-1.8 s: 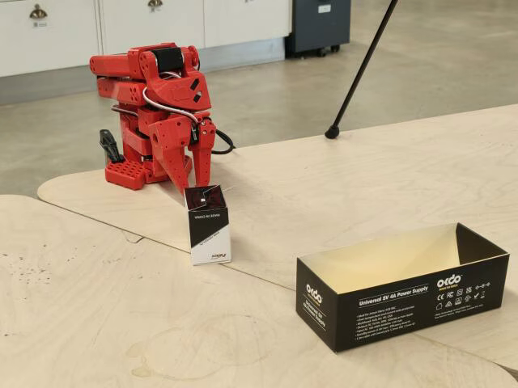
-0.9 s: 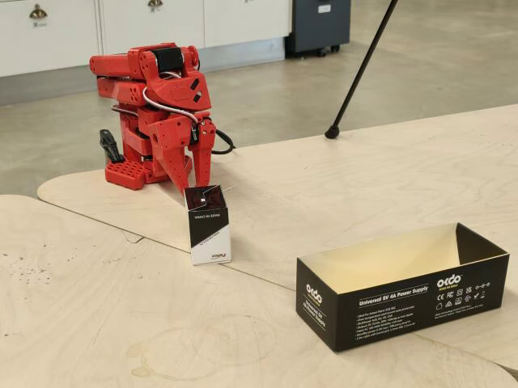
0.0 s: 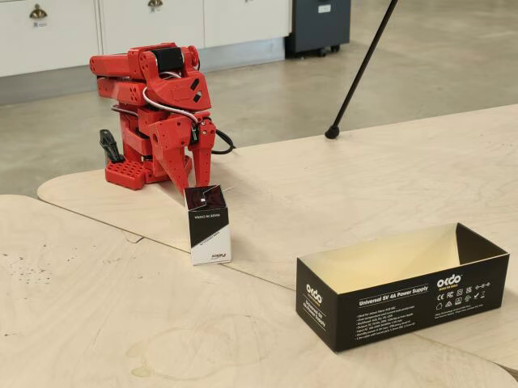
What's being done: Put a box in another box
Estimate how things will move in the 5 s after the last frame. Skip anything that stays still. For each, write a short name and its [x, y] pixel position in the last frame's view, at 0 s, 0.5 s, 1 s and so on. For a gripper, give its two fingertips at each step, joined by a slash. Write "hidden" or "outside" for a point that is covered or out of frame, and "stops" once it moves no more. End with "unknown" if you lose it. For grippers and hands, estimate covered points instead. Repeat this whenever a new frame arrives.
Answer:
red robot gripper: [189, 200]/[201, 199] [196, 200]/[206, 198] [197, 200]/[207, 198] [215, 140]/[232, 126] [234, 80]/[257, 54] [221, 104]/[243, 89] [194, 151]/[223, 149] [181, 179]/[236, 171] [191, 195]/[250, 184] [181, 199]/[245, 187] [178, 221]/[230, 215]

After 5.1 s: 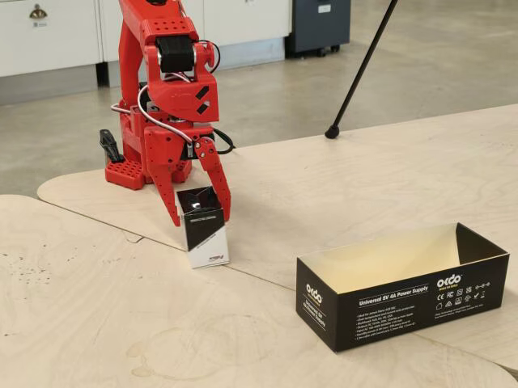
small black and white box: [203, 228] [218, 184] [274, 156] [357, 138] [402, 173] [411, 201] [413, 199] [400, 214] [381, 249] [373, 264] [373, 264]
open black cardboard box: [401, 285] [401, 285] [401, 285] [401, 285] [401, 285] [401, 284] [399, 285] [393, 288] stops
red robot gripper: [178, 226]/[227, 221] [195, 182]/[240, 177] [252, 159]/[295, 147] [337, 151]/[378, 127] [377, 178]/[423, 156] [386, 206]/[430, 186] [388, 210]/[431, 183] [375, 215]/[425, 183] [367, 191]/[431, 142] [327, 137]/[397, 89] [252, 127]/[294, 108]

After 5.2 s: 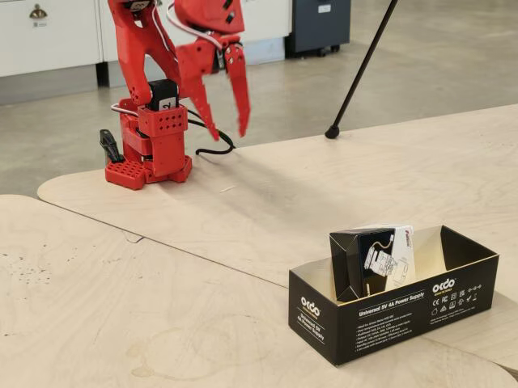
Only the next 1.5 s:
red robot gripper: [217, 141]/[242, 137] [208, 162]/[227, 158] [199, 183]/[211, 179] [190, 204]/[196, 200]

